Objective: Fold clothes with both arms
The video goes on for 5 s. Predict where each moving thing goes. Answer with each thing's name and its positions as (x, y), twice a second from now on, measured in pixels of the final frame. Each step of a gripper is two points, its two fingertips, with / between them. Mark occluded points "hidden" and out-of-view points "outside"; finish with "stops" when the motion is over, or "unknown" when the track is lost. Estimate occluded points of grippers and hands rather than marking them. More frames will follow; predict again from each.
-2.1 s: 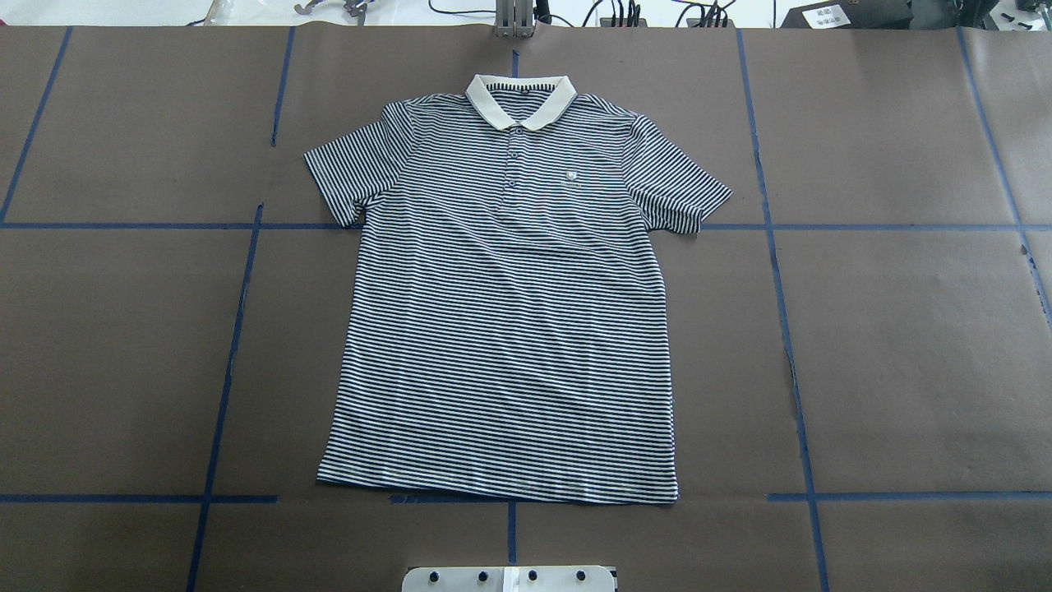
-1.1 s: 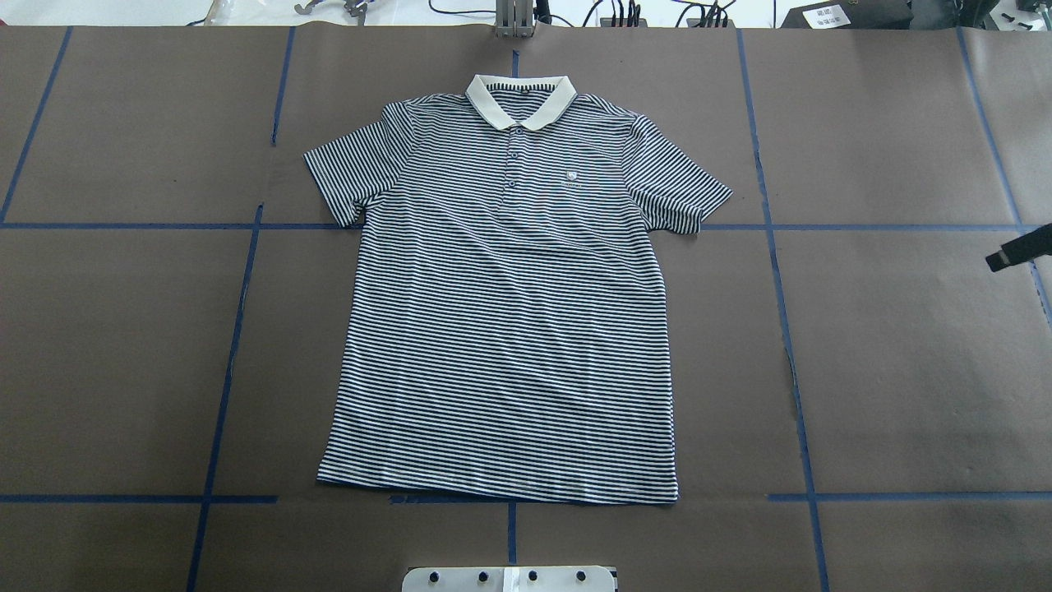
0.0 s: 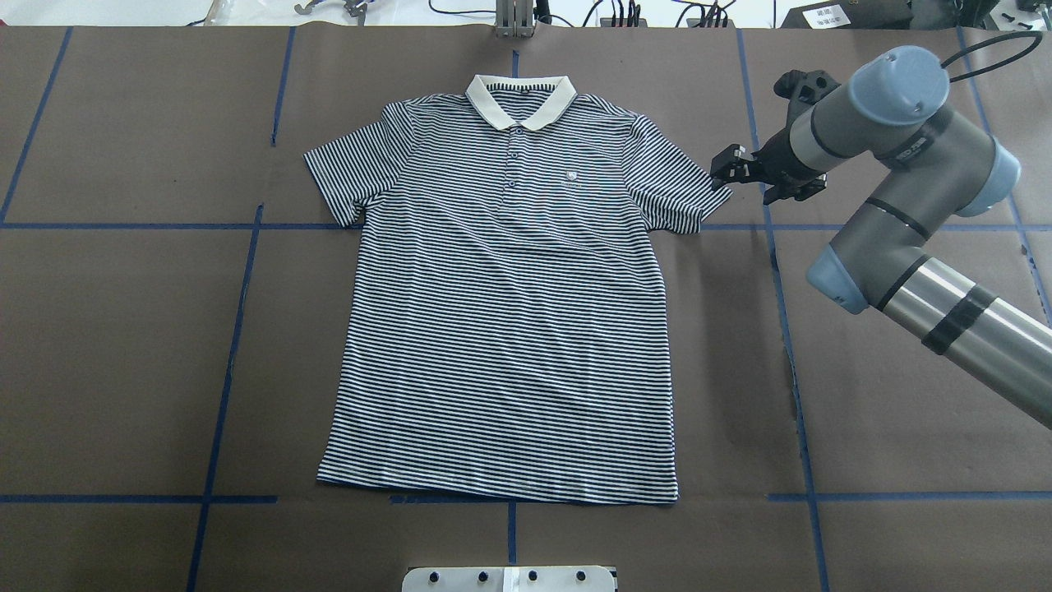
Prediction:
robot's left gripper: outside outside outside outside outside outside outside (137, 143)/(197, 144) (241, 131)/(286, 127) (286, 145)/(320, 144) (296, 154)/(323, 153)
robot's right gripper: (707, 186)/(754, 199) (698, 180)/(738, 193) (710, 185)/(723, 189) (686, 171)/(687, 172) (590, 150)/(591, 151) (552, 135)/(560, 138) (563, 101)/(598, 115) (610, 88)/(664, 109) (649, 115)/(704, 136) (666, 139)/(721, 161) (663, 145)/(719, 166)

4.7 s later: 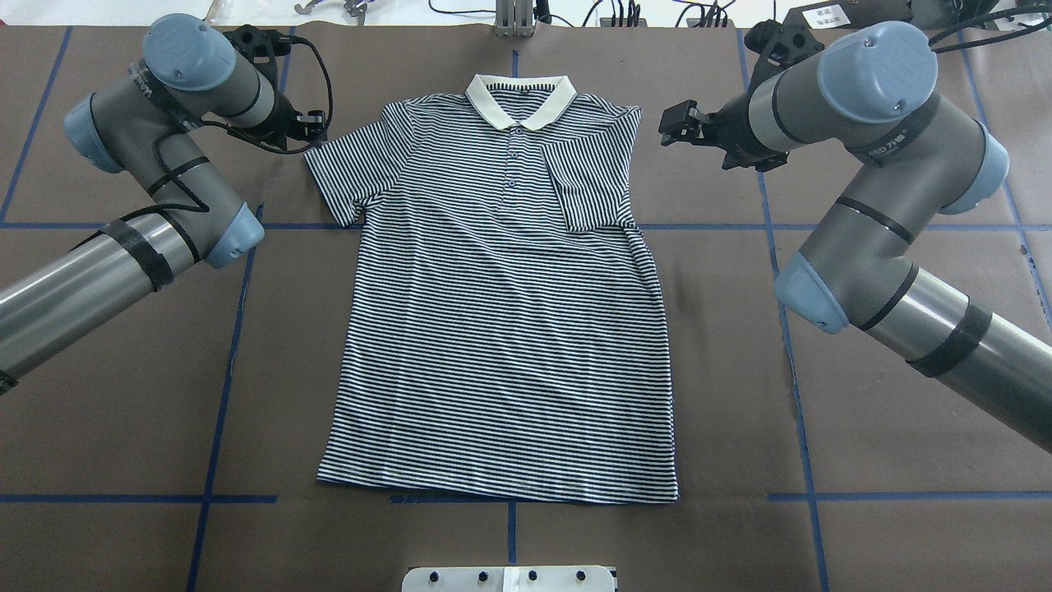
robot's left gripper: (290, 150)/(322, 150) (308, 153)/(318, 152) (353, 136)/(353, 136) (441, 163)/(441, 163) (460, 165)/(465, 164) (444, 181)/(488, 163) (404, 226)/(452, 207) (395, 233)/(446, 214) stops
robot's right gripper: (664, 143)/(720, 164) (663, 146)/(718, 167) (660, 152)/(716, 172) (658, 156)/(714, 176) (657, 158)/(712, 178) (639, 170)/(694, 192) (575, 318)/(629, 353) (613, 451)/(666, 485) (645, 493)/(689, 524) (655, 494)/(680, 511) (675, 488)/(676, 488)

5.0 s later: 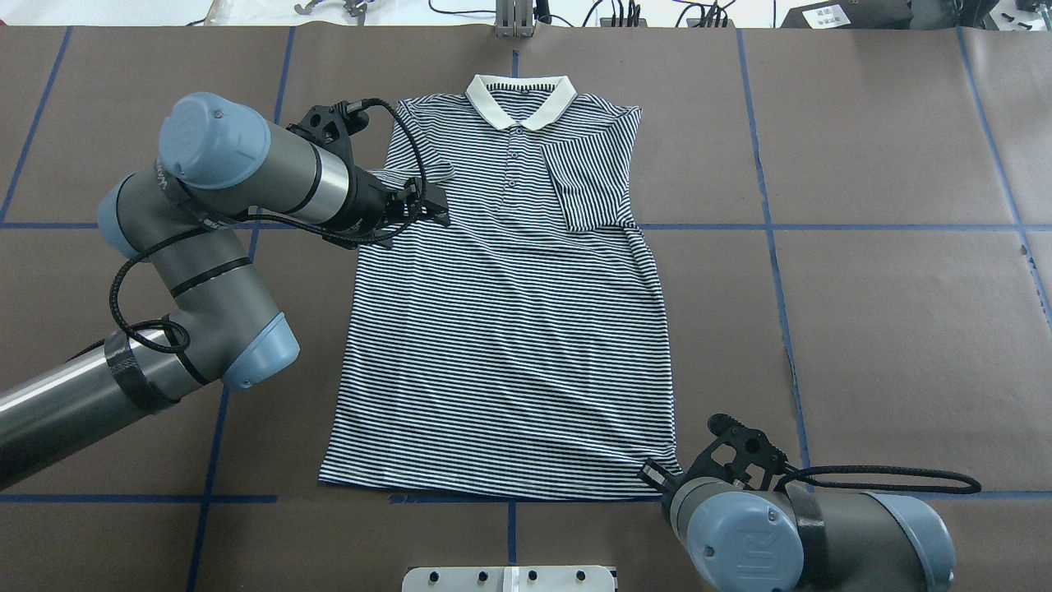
striped polo shirt: (505, 303) (505, 303) (505, 303) (505, 303) (505, 303) (506, 303) (509, 333) (510, 335) (509, 305) (508, 276) (502, 253)
robot's left gripper: (394, 240)/(447, 220) (371, 325)/(425, 302) (324, 451)/(374, 429) (311, 492)/(354, 472) (325, 488)/(346, 478) (340, 485)/(341, 484) (346, 536)/(347, 536) (343, 582)/(343, 581) (372, 418)/(373, 417) (360, 250)/(360, 250) (358, 188)/(359, 188)
robot's right gripper: (675, 488)/(676, 488) (672, 483)/(673, 484) (671, 487)/(672, 488) (669, 494)/(670, 494) (668, 497)/(669, 498) (668, 500)/(669, 500) (677, 519)/(678, 519) (707, 542)/(708, 542) (678, 423)/(679, 423) (652, 260)/(653, 260) (636, 177)/(637, 177)

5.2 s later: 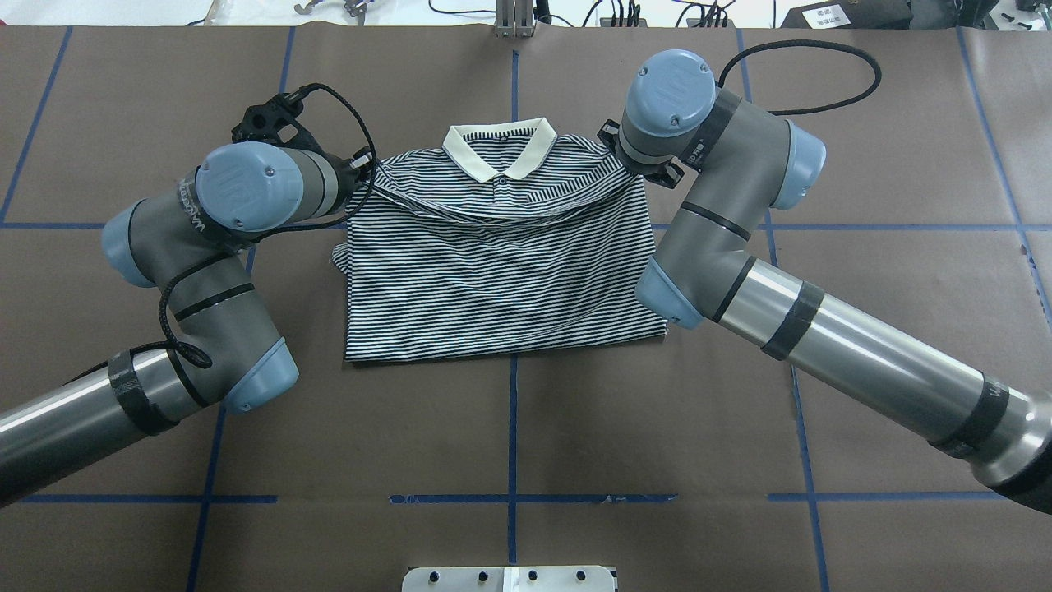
striped polo shirt: (500, 247) (500, 246) (501, 246) (501, 245) (501, 245) (501, 245) (501, 245) (501, 245) (501, 245) (525, 273) (588, 389)
robot's left gripper: (357, 183)/(358, 183) (351, 183)/(354, 181) (357, 186)/(365, 180) (368, 184)/(377, 177) (370, 182)/(379, 175) (365, 180)/(374, 174) (363, 178)/(373, 172) (362, 179)/(371, 173) (362, 179)/(371, 172) (362, 180)/(371, 174) (380, 175)/(390, 168)
robot's right gripper: (633, 169)/(633, 169) (628, 163)/(630, 164) (625, 164)/(648, 181) (649, 196)/(681, 219) (643, 236)/(682, 263) (641, 283)/(680, 310) (645, 302)/(680, 326) (647, 316)/(671, 331) (655, 324)/(658, 326) (681, 365)/(682, 366) (707, 543)/(708, 543)

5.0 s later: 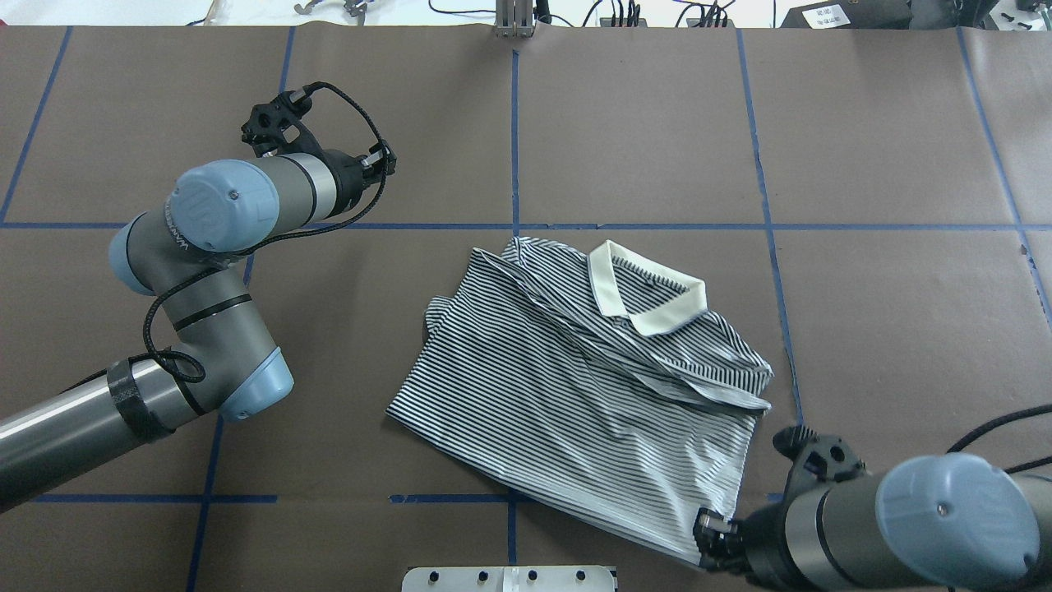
striped polo shirt: (588, 390) (598, 437) (598, 437) (598, 437) (598, 437) (592, 430) (553, 389) (514, 321) (507, 314) stops
robot's left gripper: (380, 175)/(390, 168) (397, 224)/(409, 214) (386, 358)/(405, 342) (382, 434)/(406, 416) (396, 452)/(418, 436) (396, 418)/(397, 417) (391, 273)/(392, 272) (418, 167)/(419, 167) (401, 166)/(416, 153) (360, 203)/(377, 189) (360, 209)/(379, 195)
robot's right gripper: (707, 544)/(708, 545) (694, 586)/outside (699, 442)/(759, 492) (704, 435)/(763, 484) (700, 450)/(758, 497) (696, 456)/(755, 502) (692, 452)/(751, 498) (681, 430)/(737, 477) (621, 373)/(673, 417) (526, 354)/(584, 384) (508, 366)/(568, 382)

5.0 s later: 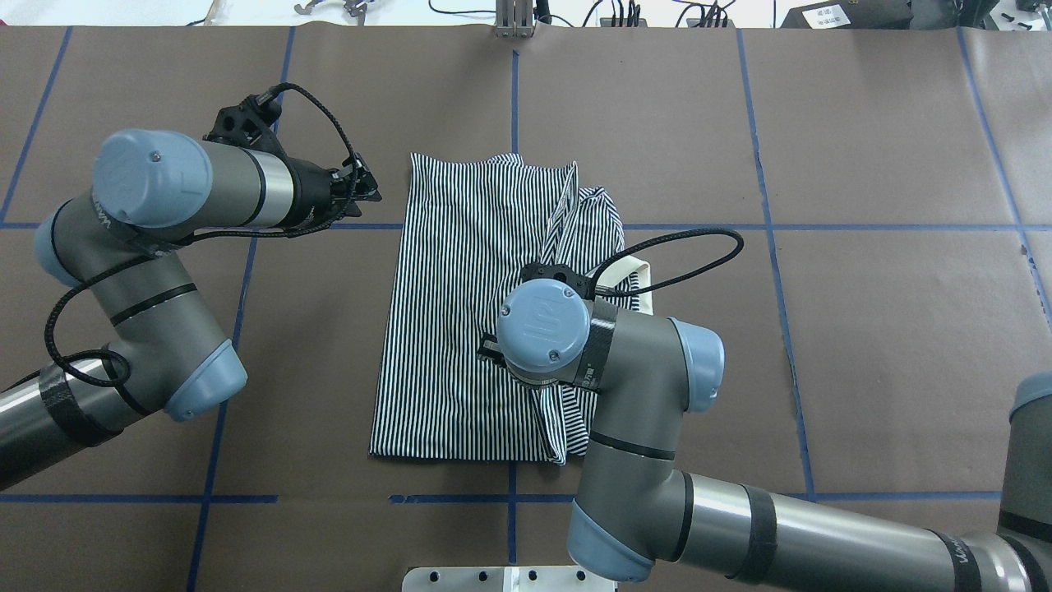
striped polo shirt: (503, 311) (506, 311) (526, 318) stops
robot's right gripper: (508, 367)/(568, 382) (540, 380)/(599, 392) (634, 391)/(697, 397) (665, 393)/(730, 400) (611, 410)/(672, 436) (594, 429)/(650, 463) (604, 406)/(649, 438) (611, 407)/(650, 435) (619, 414)/(644, 432) (625, 424)/(627, 426) (615, 431)/(617, 432)

